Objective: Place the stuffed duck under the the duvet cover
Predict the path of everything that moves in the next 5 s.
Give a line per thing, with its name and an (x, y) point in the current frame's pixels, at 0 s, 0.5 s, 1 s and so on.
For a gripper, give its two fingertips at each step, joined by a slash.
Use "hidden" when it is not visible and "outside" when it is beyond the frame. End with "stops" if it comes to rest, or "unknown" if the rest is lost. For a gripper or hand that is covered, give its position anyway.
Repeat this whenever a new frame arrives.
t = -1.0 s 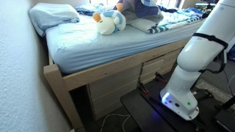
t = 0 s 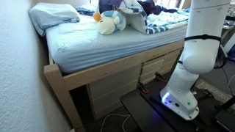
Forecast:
blue checkered duvet cover: (144, 15) (142, 14) (140, 14) (139, 13) (138, 13) (137, 14) (135, 15) (133, 16) (132, 18) (131, 20) (130, 20)
gripper: outside outside outside outside outside outside outside outside (92, 14)/(92, 14) (92, 22)/(92, 24) (82, 17)/(82, 21)

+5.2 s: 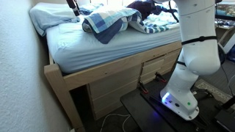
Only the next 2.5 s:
gripper: (78, 10)/(78, 15) outside outside outside stops

